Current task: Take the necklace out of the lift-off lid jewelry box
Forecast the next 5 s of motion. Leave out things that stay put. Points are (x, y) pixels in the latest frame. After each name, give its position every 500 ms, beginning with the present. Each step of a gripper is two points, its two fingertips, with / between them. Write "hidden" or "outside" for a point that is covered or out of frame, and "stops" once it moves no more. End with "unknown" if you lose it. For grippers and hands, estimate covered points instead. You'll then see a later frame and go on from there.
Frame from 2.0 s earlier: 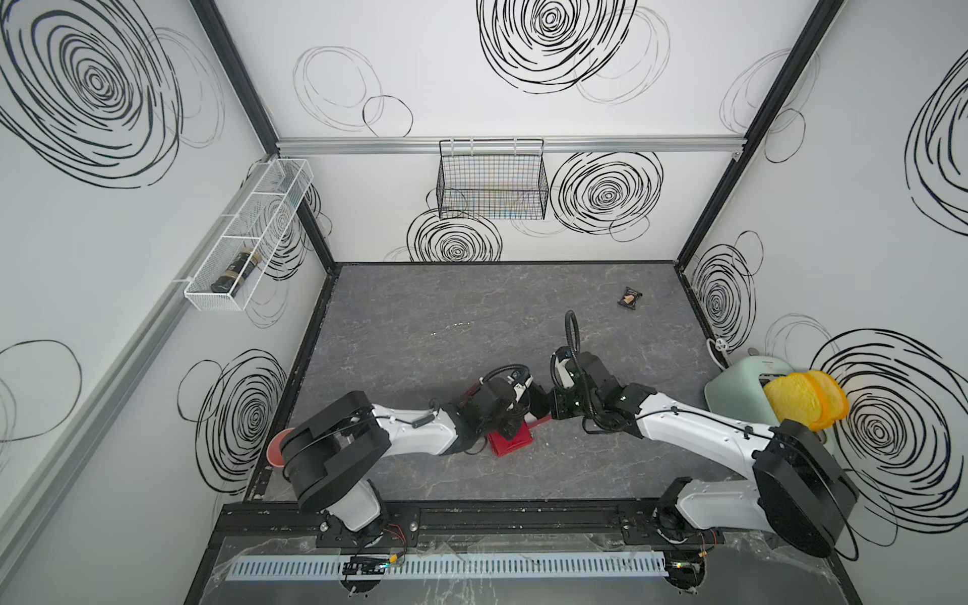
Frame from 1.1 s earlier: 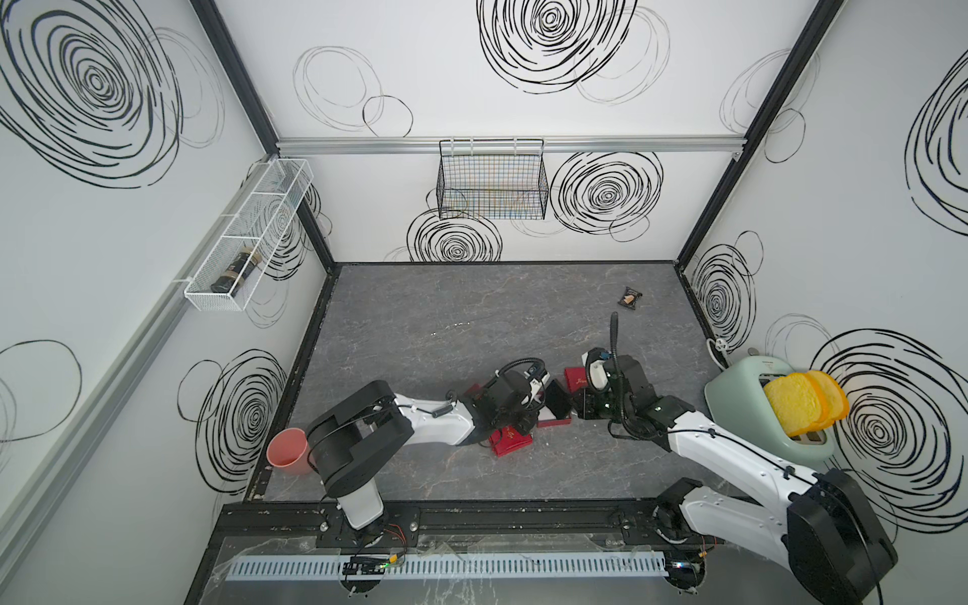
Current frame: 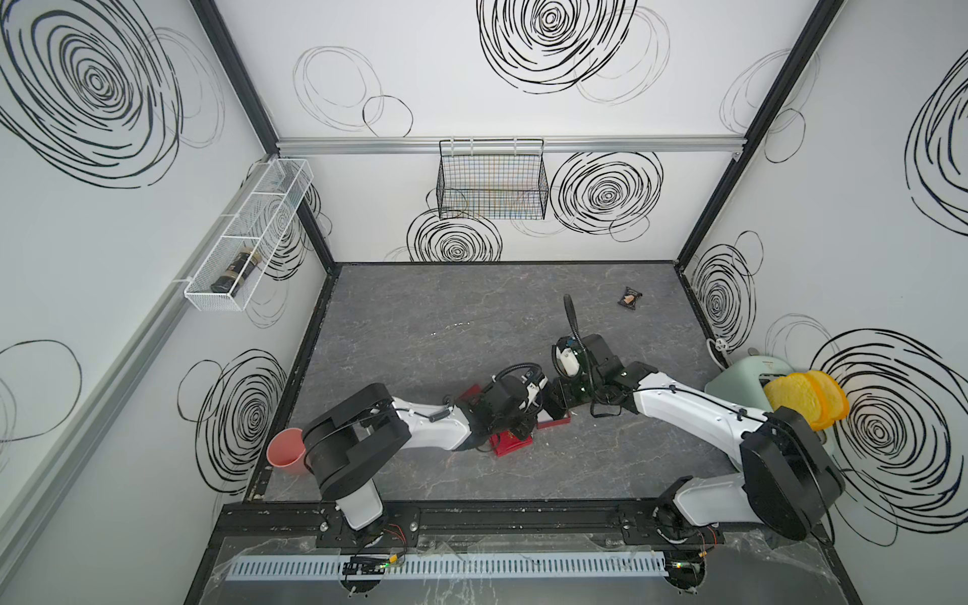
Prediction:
left gripper: (534, 404)/(538, 420) (531, 407)/(535, 423) (529, 405)/(534, 422) (531, 406)/(535, 423) (534, 407)/(538, 423) (534, 407)/(538, 423) (534, 407)/(538, 423) (529, 407)/(533, 423) (526, 405)/(526, 424) (525, 405)/(522, 425) (523, 404)/(518, 426)

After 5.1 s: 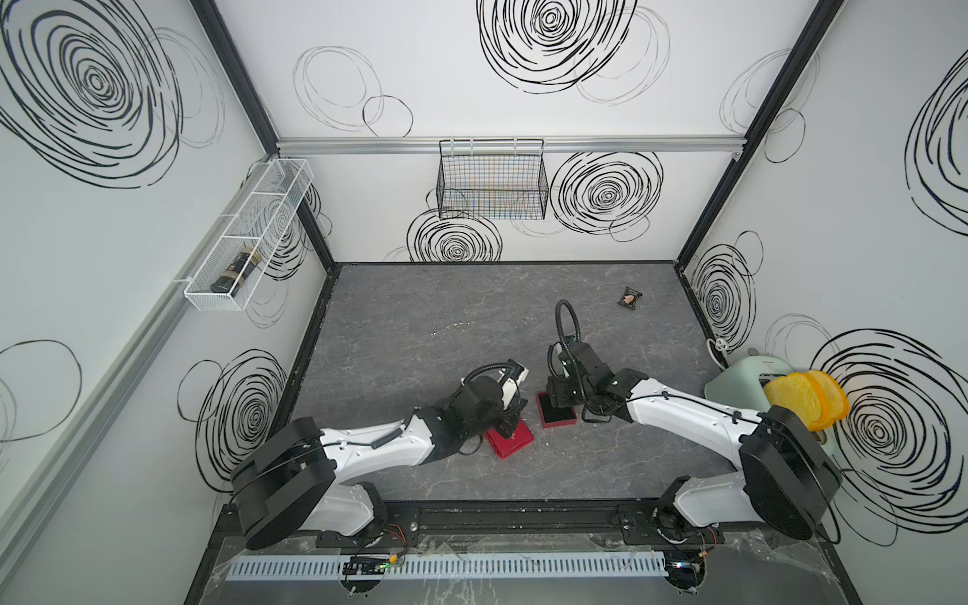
red jewelry box lid: hidden (585, 386) (585, 386) (584, 384) (575, 385) (569, 403) (566, 405) (568, 402) stops
left gripper: (523, 404)/(517, 427) (528, 410)/(513, 434) (528, 412)/(511, 436) (526, 413)/(510, 437) (526, 416)/(511, 438) (528, 416)/(520, 433) (532, 408)/(534, 425) (538, 402)/(537, 420) stops
right gripper: (549, 383)/(554, 407) (567, 369)/(570, 395) (563, 369)/(566, 394) (565, 368)/(568, 393) (560, 376)/(564, 396) (556, 390)/(559, 413) (555, 390)/(558, 413) (560, 389)/(562, 411) (559, 388)/(560, 411) (559, 386)/(560, 408) (565, 382)/(563, 403)

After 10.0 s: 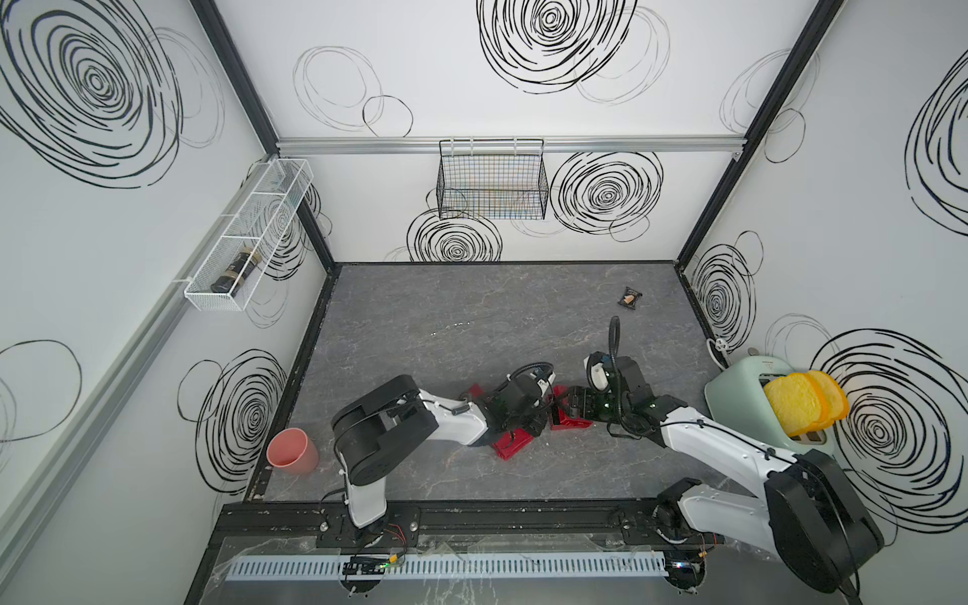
red jewelry box base: (569, 411) (568, 411) (566, 409) (561, 407) (555, 407) (557, 408) (560, 410) (560, 410) hidden (596, 386) hidden
red jewelry box lid: (573, 407) (570, 406) (566, 405) (561, 404) (555, 405) (557, 407) (560, 408) (560, 408) hidden (596, 383) hidden
left gripper: (549, 404)/(546, 423) (548, 404)/(545, 423) (546, 404)/(543, 423) (538, 402)/(535, 422) (531, 395)/(523, 420) (514, 401)/(498, 430) (511, 407)/(493, 437) (511, 408)/(493, 437) (511, 408)/(493, 438) (510, 411)/(492, 442) (505, 425)/(487, 454)
right gripper: (564, 393)/(567, 416) (563, 392)/(566, 414) (561, 391)/(564, 413) (555, 390)/(558, 411) (549, 390)/(552, 411) (534, 390)/(541, 416) (528, 393)/(538, 422) (532, 396)/(542, 424) (543, 394)/(551, 421) (578, 374)/(582, 401) (592, 358)/(593, 384)

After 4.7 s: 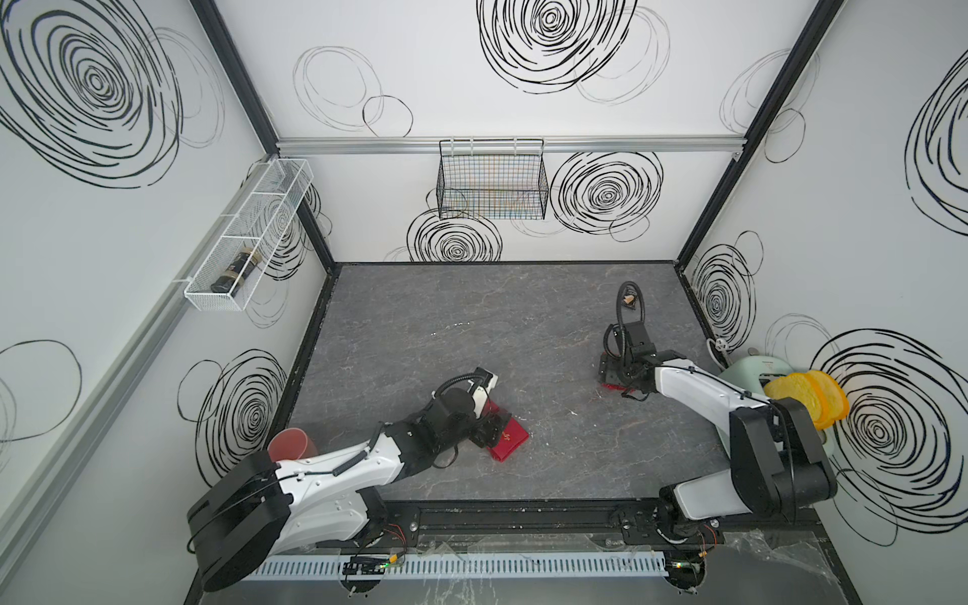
red jewelry box lid: (504, 437) (504, 436) (504, 435) (509, 430) (528, 421) (545, 416) (545, 415) (546, 415) (549, 412) (556, 406) (560, 402)
red jewelry box base: (504, 439) (504, 438) (504, 437) (509, 432) (517, 427) hidden hidden hidden (549, 415) (556, 408) (560, 404)
left gripper: (510, 414)/(490, 445) (502, 433)/(485, 460) (499, 450)/(481, 475) (507, 451)/(489, 476) (535, 430)/(518, 455) (558, 414)/(540, 438) (549, 413)/(534, 437) (541, 412)/(527, 435) (534, 410)/(521, 433) (529, 407)/(514, 430) (522, 407)/(504, 432)
right gripper: (602, 360)/(602, 386) (586, 357)/(587, 383) (557, 377)/(564, 400) (531, 411)/(545, 430) (547, 406)/(557, 424) (560, 403)/(568, 423) (558, 402)/(566, 421) (555, 401)/(564, 419) (551, 397)/(561, 414) (544, 387)/(556, 406) (539, 385)/(554, 406)

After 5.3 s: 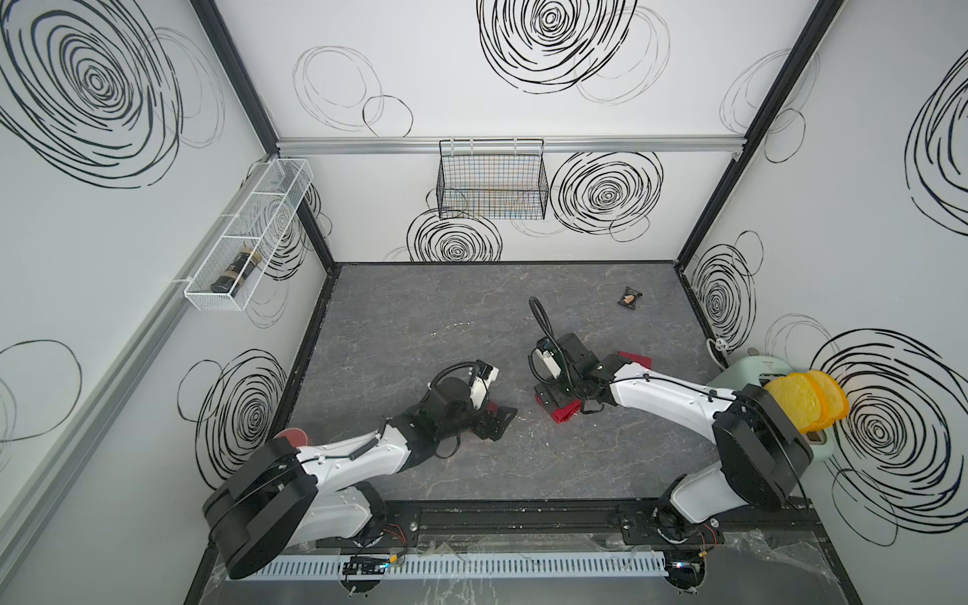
red jewelry box lid: (560, 402) (560, 402) (559, 401) (558, 399) (550, 392) (542, 384) (538, 384) (538, 385) (537, 387) (532, 386) (526, 385)
red jewelry box base: (560, 404) (560, 404) (559, 402) (558, 401) (552, 392) (545, 383) (543, 384) (543, 385) (541, 386) (559, 385) (577, 384)
left gripper: (516, 410)/(496, 437) (508, 414)/(489, 443) (507, 417)/(486, 445) (505, 419)/(484, 448) (511, 403)/(504, 430) (518, 386)/(524, 412) (528, 375)/(538, 404) (529, 376)/(540, 403) (531, 377)/(541, 402) (524, 376)/(535, 401) (517, 376)/(528, 399)
right gripper: (537, 390)/(554, 413) (537, 395)/(555, 417) (541, 397)/(557, 417) (544, 399)/(558, 417) (545, 385)/(553, 405) (546, 372)/(548, 392) (544, 369)/(546, 392) (544, 369)/(546, 393) (543, 371)/(546, 396) (556, 371)/(559, 396) (570, 371)/(572, 395)

